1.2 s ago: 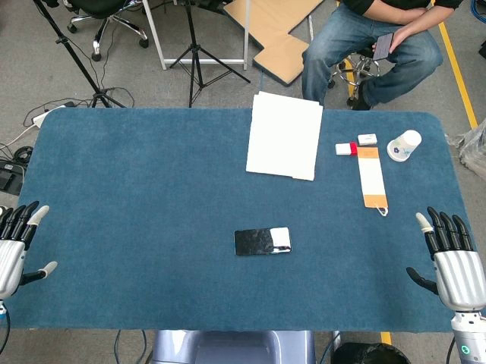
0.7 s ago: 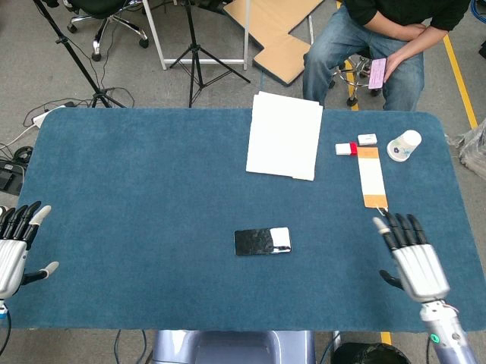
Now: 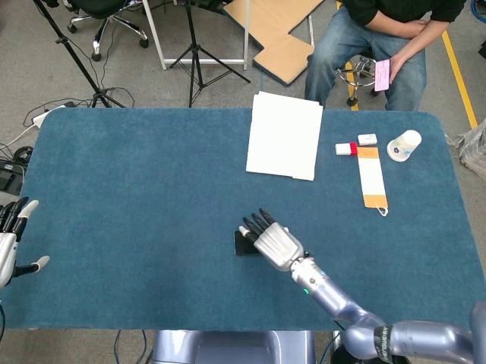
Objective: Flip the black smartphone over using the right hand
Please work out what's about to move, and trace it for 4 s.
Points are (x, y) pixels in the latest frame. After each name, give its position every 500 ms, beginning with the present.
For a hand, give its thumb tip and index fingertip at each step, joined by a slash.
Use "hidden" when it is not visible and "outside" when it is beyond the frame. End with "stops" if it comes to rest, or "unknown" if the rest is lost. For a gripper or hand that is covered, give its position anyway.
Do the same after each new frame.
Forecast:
black smartphone with light blue back: (263, 241) (263, 241) (263, 241) (259, 239) (249, 235) (242, 236) (242, 248) (247, 252) (252, 249)
smartphone with pink screen: (382, 75) (380, 76) (387, 72) (398, 72) (380, 74) (360, 69) (353, 65) (355, 66) (361, 68)
left robot hand: (48, 258)/(36, 202) (48, 257)/(37, 201) (50, 257)/(41, 201) (51, 256)/(42, 201) (53, 257)/(44, 202) (55, 259)/(48, 203) (56, 259)/(49, 203) stops
right robot hand: (251, 249)/(240, 227) (245, 253)/(230, 230) (247, 254)/(233, 229) (246, 252)/(231, 226) (243, 248)/(233, 215) (241, 245)/(240, 207) (241, 250)/(245, 218) (251, 249)/(250, 213) (265, 239)/(263, 198)
human hand on the left: (424, 21)/(428, 27) (425, 13)/(428, 20) (428, 20)/(434, 27) (421, 33)/(426, 41) (408, 39)/(412, 48) (393, 39)/(397, 50) (386, 37)/(390, 49) (389, 38)/(393, 50) (393, 39)/(397, 50)
human hand on the right: (390, 82)/(379, 79) (388, 82)/(378, 79) (396, 77)/(384, 76) (408, 75)/(393, 77) (387, 79)/(377, 76) (365, 75)/(356, 71) (355, 72)/(347, 67) (358, 73)/(350, 68) (364, 74)/(355, 71)

